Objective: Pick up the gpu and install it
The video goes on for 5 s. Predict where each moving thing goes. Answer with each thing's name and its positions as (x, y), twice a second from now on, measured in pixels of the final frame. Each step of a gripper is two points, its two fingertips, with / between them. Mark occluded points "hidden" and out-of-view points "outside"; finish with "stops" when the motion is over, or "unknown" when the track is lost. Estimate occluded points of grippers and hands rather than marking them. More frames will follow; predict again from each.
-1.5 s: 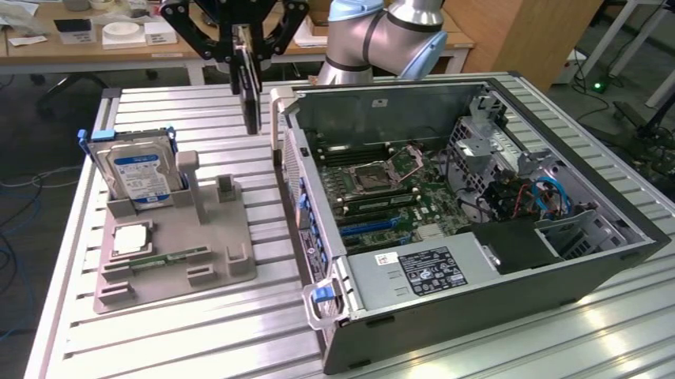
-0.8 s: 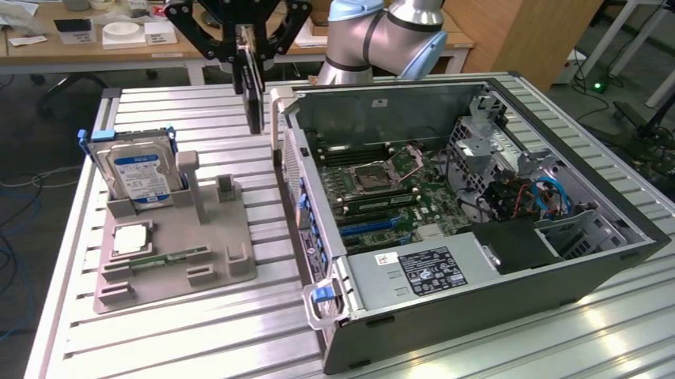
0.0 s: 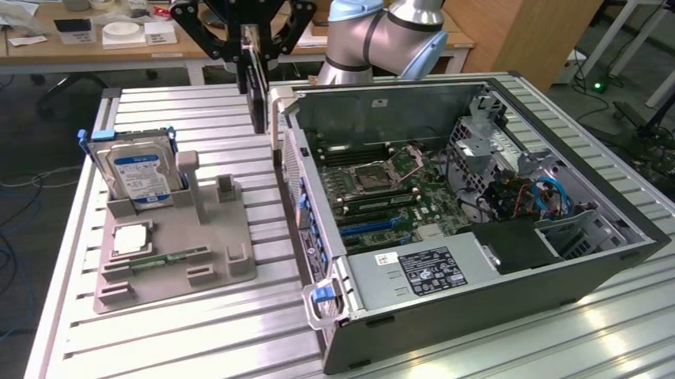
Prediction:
black graphics card: (256, 84) (259, 84) (263, 84) (266, 83) (268, 83) (271, 83) (273, 83) (275, 83) (277, 83) stops
gripper: (262, 89)/(245, 90) (264, 89)/(248, 90) (267, 89)/(251, 90) (270, 88)/(254, 90) (273, 88)/(257, 90) (276, 88)/(260, 89) (278, 88)/(262, 89) (279, 88)/(263, 89) (281, 88)/(265, 89) stops

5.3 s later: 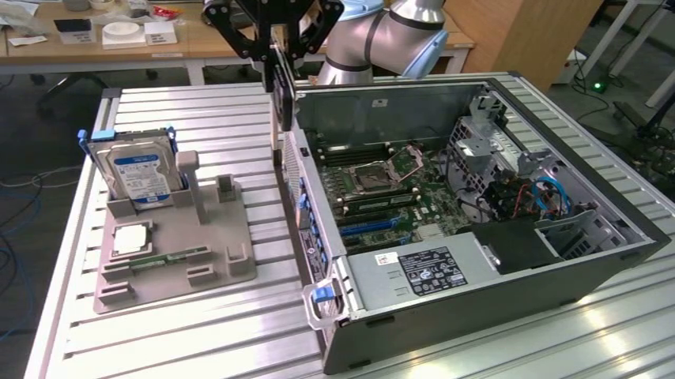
black graphics card: (283, 83) (285, 83) (287, 82) (288, 82) (291, 82) (292, 82) (294, 82) (296, 82) stops
gripper: (286, 88)/(270, 89) (288, 87)/(272, 89) (289, 87)/(274, 89) (291, 87)/(275, 89) (293, 87)/(277, 88) (294, 87)/(279, 88) (296, 87)/(281, 88) (298, 87)/(282, 88) stops

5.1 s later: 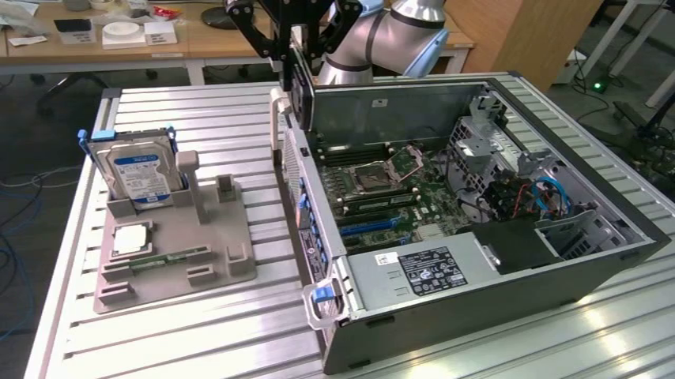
black graphics card: (302, 83) (304, 83) (306, 83) (309, 83) (311, 83) (314, 83) (317, 83) (320, 82) (324, 82) (328, 82) (331, 82)
gripper: (303, 87)/(288, 88) (305, 86)/(290, 88) (307, 86)/(292, 88) (309, 86)/(294, 88) (311, 86)/(296, 87) (314, 86)/(298, 87) (316, 86)/(301, 87) (320, 86)/(305, 87) (323, 85)/(308, 87) (326, 85)/(312, 87) (329, 85)/(315, 86)

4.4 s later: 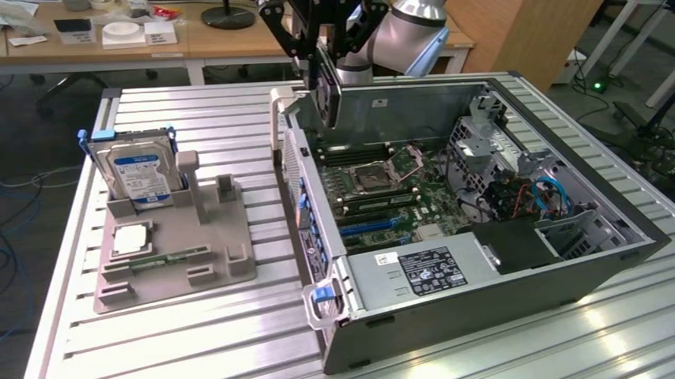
black graphics card: (327, 82) (330, 82) (333, 82) (336, 82) (338, 82) (341, 82) (344, 82) (346, 81) (349, 81) (351, 81) (355, 81)
gripper: (326, 85)/(311, 87) (329, 85)/(314, 86) (332, 85)/(317, 86) (334, 85)/(319, 86) (336, 85)/(322, 86) (339, 85)/(324, 86) (341, 85)/(327, 86) (344, 84)/(329, 86) (346, 84)/(332, 85) stops

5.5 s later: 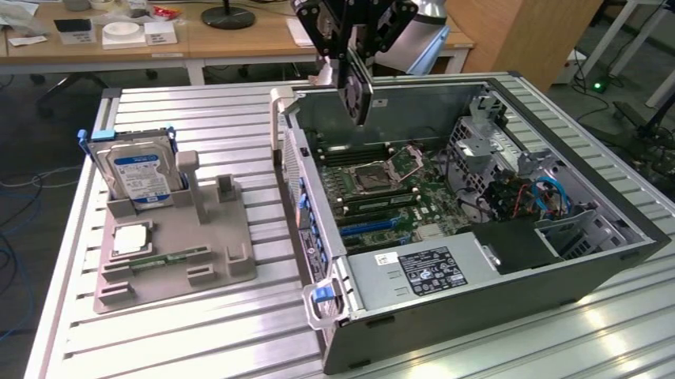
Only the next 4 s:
black graphics card: (358, 81) (362, 81) (366, 81) (370, 80) (374, 80) (378, 80) (382, 80) (386, 80) (390, 80)
gripper: (354, 84)/(340, 85) (358, 84)/(344, 85) (361, 83)/(347, 85) (365, 83)/(351, 84) (369, 83)/(355, 84) (372, 83)/(359, 84) (376, 83)/(363, 84) (380, 83)/(367, 84) (384, 82)/(370, 83)

